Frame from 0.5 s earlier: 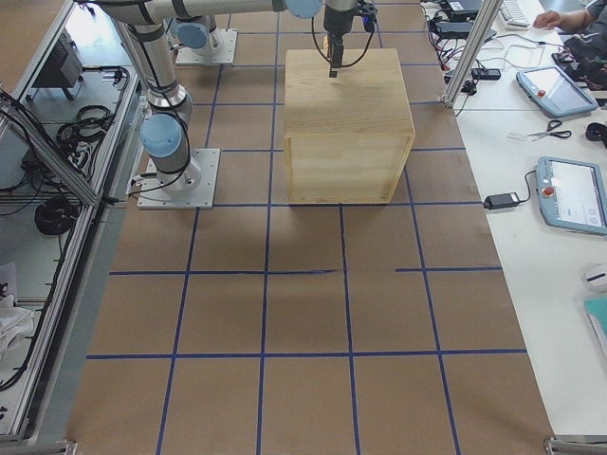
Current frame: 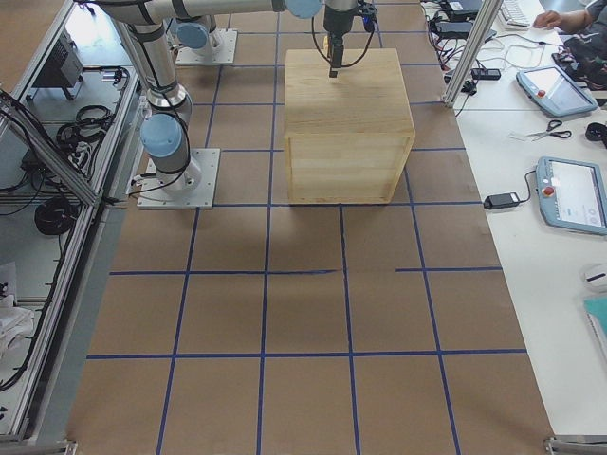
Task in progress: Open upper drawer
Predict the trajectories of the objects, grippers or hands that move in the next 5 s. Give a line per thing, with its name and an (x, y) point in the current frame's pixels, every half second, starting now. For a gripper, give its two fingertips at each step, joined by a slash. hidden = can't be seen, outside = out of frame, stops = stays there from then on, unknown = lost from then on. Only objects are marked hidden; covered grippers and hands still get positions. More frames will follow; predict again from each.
robot's left gripper: outside outside outside outside outside (344, 29)/(350, 34) (343, 53)/(350, 57) (340, 62)/(345, 67) (339, 65)/(343, 69) stops

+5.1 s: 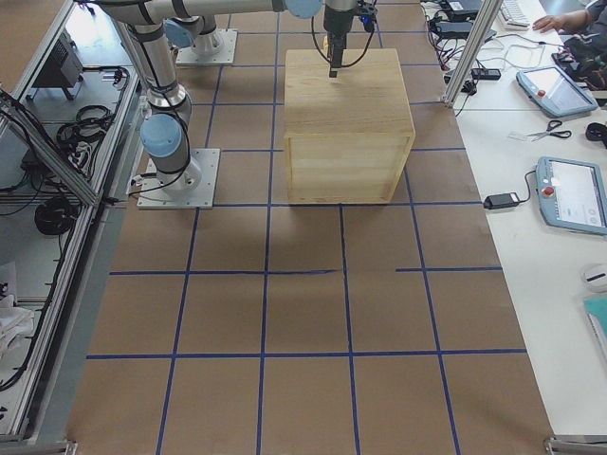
wooden upper drawer: hidden hidden (340, 69) (340, 63) (340, 58) (340, 54) (340, 50) (339, 46) stops
robot's left gripper: (337, 62)/(339, 69) (338, 58)/(338, 65) (337, 47)/(337, 54) (337, 38)/(337, 45) (336, 36)/(336, 43) (336, 32)/(337, 39) (335, 28)/(335, 35) (334, 25)/(334, 33) (332, 19)/(332, 27) (331, 4)/(332, 14) outside

